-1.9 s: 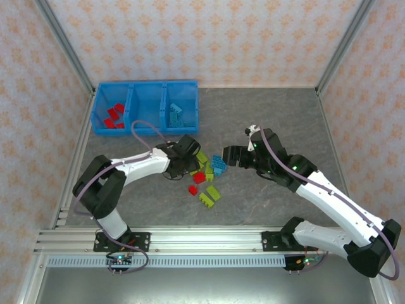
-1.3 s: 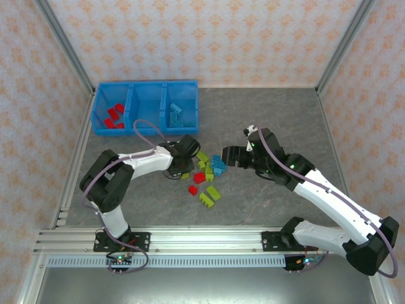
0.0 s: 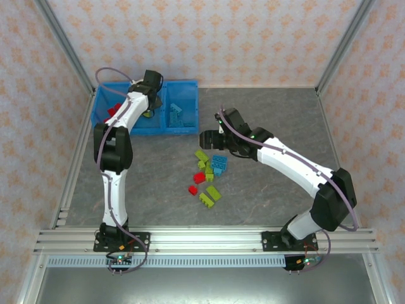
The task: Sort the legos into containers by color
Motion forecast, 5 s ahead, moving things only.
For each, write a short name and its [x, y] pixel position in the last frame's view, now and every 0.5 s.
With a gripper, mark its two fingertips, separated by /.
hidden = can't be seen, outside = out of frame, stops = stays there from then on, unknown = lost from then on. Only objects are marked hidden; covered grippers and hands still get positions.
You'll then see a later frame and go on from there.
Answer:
long green lego brick: [202, 156] [202, 156] [202, 156] [201, 156] hidden [148, 106] [148, 120] hidden hidden hidden hidden
robot's left gripper: [142, 108]/[151, 104] [177, 127]/[189, 121] [191, 157]/[206, 150] [195, 157]/[201, 154] [179, 145]/[185, 143] [141, 99]/[146, 96] [139, 108]/[150, 103] [166, 112]/[179, 112] [171, 147]/[186, 161] [163, 142]/[181, 161] [141, 133]/[165, 148]
robot's right gripper: [204, 140]/[222, 139] [213, 140]/[231, 143] [228, 146]/[247, 150] [232, 153]/[251, 157] [228, 153]/[246, 157] [228, 152]/[246, 157] [233, 151]/[252, 156] [220, 150]/[240, 154] [210, 155]/[229, 158] [212, 142]/[224, 144] [174, 108]/[186, 108]

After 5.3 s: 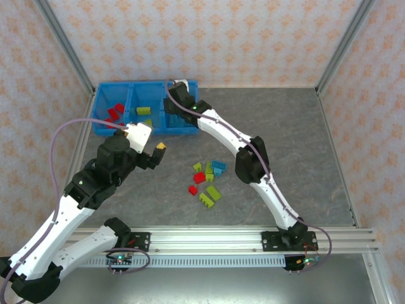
small green lego brick: [197, 167] [197, 167] hidden hidden hidden hidden hidden hidden hidden [154, 122] [154, 122]
robot's left gripper: [134, 130]/[160, 143] [135, 130]/[161, 143] [174, 145]/[195, 150] [193, 161]/[206, 166] [192, 164]/[200, 167] [188, 161]/[191, 162] [144, 102]/[147, 101] [141, 100]/[152, 96] [169, 115]/[182, 119] [178, 148]/[194, 169] [170, 146]/[187, 167]
robot's right gripper: [169, 103]/[184, 101] [178, 104]/[196, 102] [222, 140]/[242, 140] [227, 157]/[246, 158] [227, 157]/[246, 158] [226, 159]/[245, 160] [224, 158]/[243, 160] [231, 157]/[250, 161] [227, 155]/[248, 162] [210, 160]/[231, 165] [212, 160]/[224, 163]

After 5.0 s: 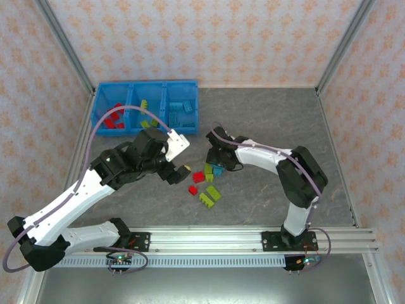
long blue lego brick: [217, 164] hidden hidden hidden [187, 117] stops
robot's left gripper: [170, 146]/[187, 167] [145, 134]/[169, 151] [135, 131]/[161, 145] [135, 130]/[162, 143] [172, 155]/[195, 158] [183, 184]/[197, 187] [190, 188]/[197, 190] [169, 157]/[176, 156] [118, 105]/[124, 101] [111, 105]/[119, 97] [140, 120]/[149, 114]
robot's right gripper: [212, 159]/[224, 162] [188, 127]/[201, 126] [170, 112]/[187, 106] [191, 114]/[212, 107] [224, 154]/[246, 149] [222, 160]/[244, 157] [222, 160]/[244, 158] [210, 169]/[230, 167] [206, 165]/[226, 165] [212, 163]/[232, 163] [215, 162]/[236, 163]

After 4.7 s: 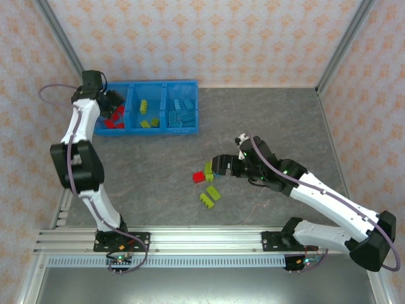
red lego brick: [199, 177] [199, 177] hidden hidden hidden hidden hidden [118, 118] hidden [118, 118] [118, 118]
robot's left gripper: [113, 109]/[120, 101] [160, 148]/[168, 144] [186, 166]/[197, 171] [198, 170]/[207, 178] [199, 174]/[204, 179] [177, 150]/[183, 152] [106, 99]/[112, 95] [108, 111]/[116, 105] [130, 105]/[142, 98] [162, 138]/[181, 146] [149, 146]/[171, 157]
robot's right gripper: [214, 163]/[234, 164] [214, 162]/[235, 164] [213, 160]/[234, 163] [216, 162]/[238, 164] [217, 161]/[238, 164] [214, 161]/[234, 164] [214, 160]/[235, 163] [221, 158]/[242, 161] [219, 158]/[241, 161] [212, 165]/[231, 168] [216, 169]/[224, 172]

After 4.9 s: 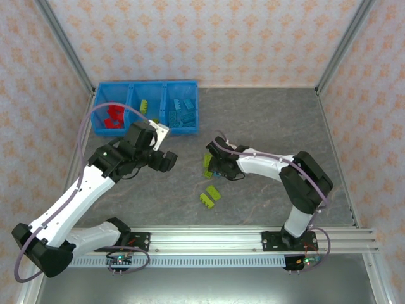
small blue lego brick: [218, 172] hidden hidden hidden [183, 110] stops
green lego brick: [208, 161] [208, 161] [208, 161] [208, 161] [208, 161] [208, 161] [205, 161] hidden hidden [157, 106] [157, 106]
robot's left gripper: [151, 145]/[172, 156] [139, 146]/[163, 156] [124, 142]/[152, 150] [122, 141]/[150, 149] [130, 142]/[156, 149] [170, 155]/[193, 156] [196, 156]/[212, 158] [199, 160]/[205, 161] [155, 114]/[161, 113] [141, 98]/[152, 95] [156, 106]/[168, 102]
robot's right gripper: [214, 168]/[225, 171] [210, 154]/[217, 155] [171, 109]/[177, 107] [172, 101]/[184, 95] [195, 107]/[212, 101] [229, 164]/[248, 161] [232, 170]/[251, 170] [230, 169]/[249, 170] [225, 165]/[244, 166] [229, 164]/[248, 165] [231, 160]/[251, 163]

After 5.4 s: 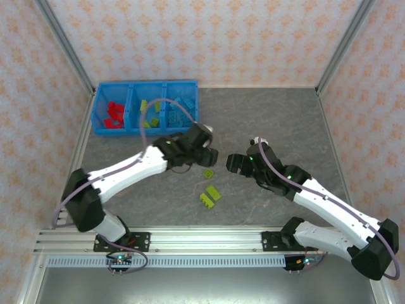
small green lego brick: [208, 174] hidden hidden hidden [151, 110] [157, 112] stops
robot's left gripper: [200, 152]/[213, 155] [203, 170]/[213, 175] [201, 171]/[206, 173] [149, 109]/[155, 108] [143, 104]/[152, 101] [152, 105]/[163, 102] [198, 177]/[211, 184] [197, 193]/[215, 207] [199, 197]/[210, 206] [193, 189]/[204, 197] [141, 128]/[154, 123]
robot's right gripper: [231, 160]/[251, 163] [231, 160]/[250, 164] [228, 162]/[247, 165] [221, 161]/[239, 164] [224, 162]/[242, 165] [224, 162]/[242, 165] [226, 159]/[245, 163] [228, 158]/[247, 163] [229, 158]/[248, 164] [228, 160]/[247, 165] [217, 162]/[235, 167]

